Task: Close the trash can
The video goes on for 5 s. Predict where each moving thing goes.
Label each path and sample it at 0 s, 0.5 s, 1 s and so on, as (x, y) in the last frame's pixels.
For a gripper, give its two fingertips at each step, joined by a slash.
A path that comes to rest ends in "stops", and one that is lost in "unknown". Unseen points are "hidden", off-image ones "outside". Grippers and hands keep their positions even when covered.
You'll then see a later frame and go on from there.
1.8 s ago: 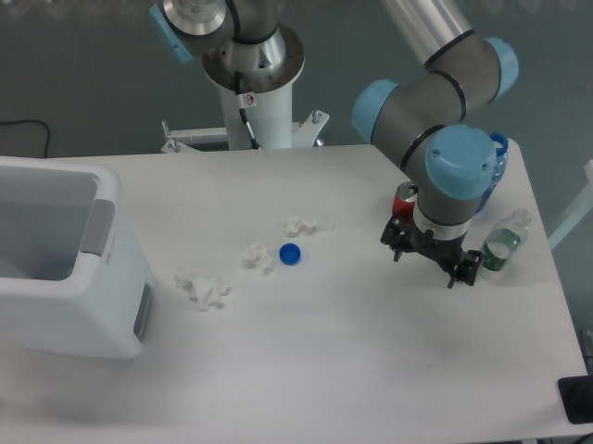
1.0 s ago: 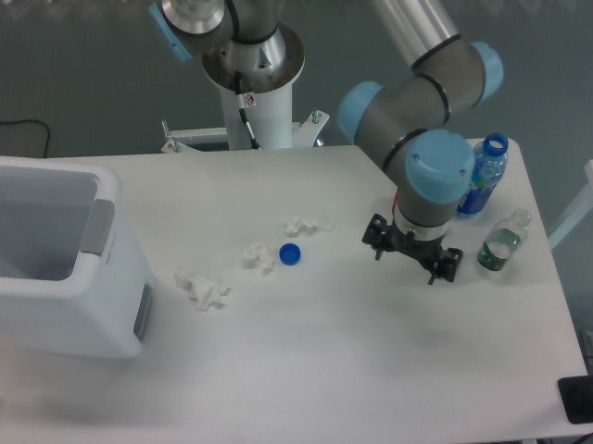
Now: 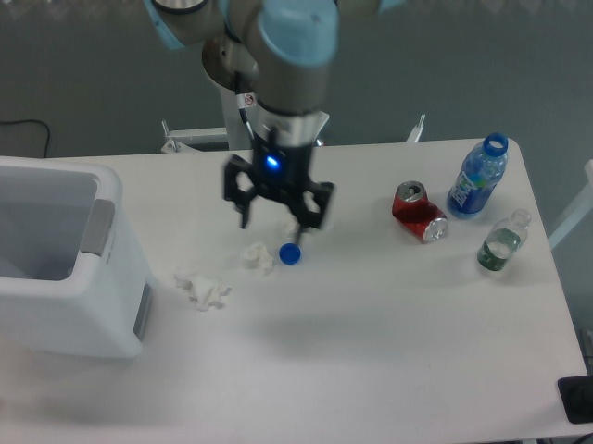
gripper: (298, 240)/(247, 223) (176, 190)/(152, 182) (87, 149)/(63, 141) (42, 105)/(16, 95) outside outside outside outside outside outside outside

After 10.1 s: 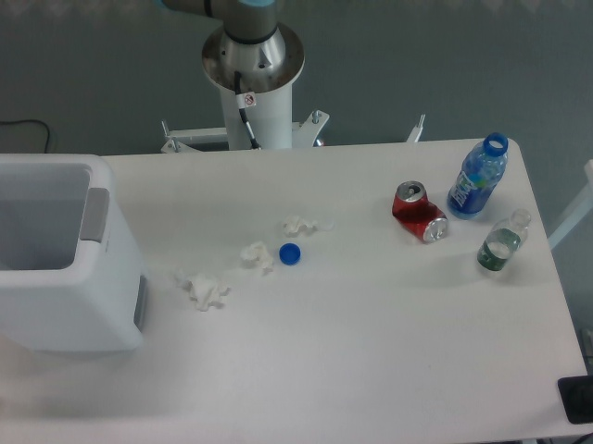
white trash can lid: hidden hidden hidden hidden hidden hidden hidden (4, 148) (10, 181) (16, 199) (21, 204)
gripper: outside outside outside outside outside outside outside outside (8, 165)/outside (29, 179)/(12, 178) (49, 191)/(34, 190)

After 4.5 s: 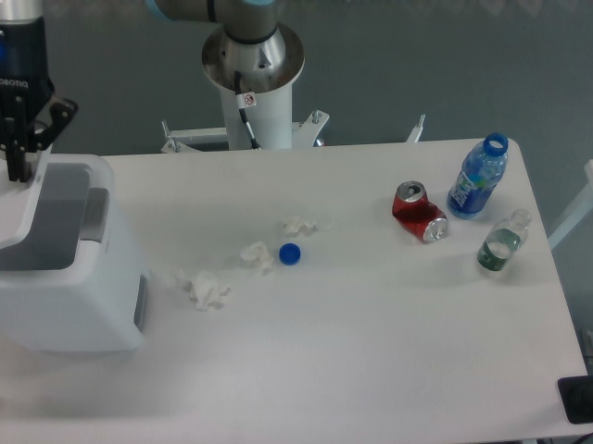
white trash can lid: (16, 199) (21, 204) (26, 210) (32, 214) (35, 216) stops
gripper: (29, 179)/(12, 178) (49, 191)/(34, 190) (58, 202)/(43, 201) (68, 211)/(53, 210) (75, 213)/(61, 212) (78, 219)/(64, 218) (78, 220)/(64, 220) (82, 221)/(68, 221) (106, 213)/(71, 212) (168, 219)/(132, 222) (289, 247)/(259, 256)

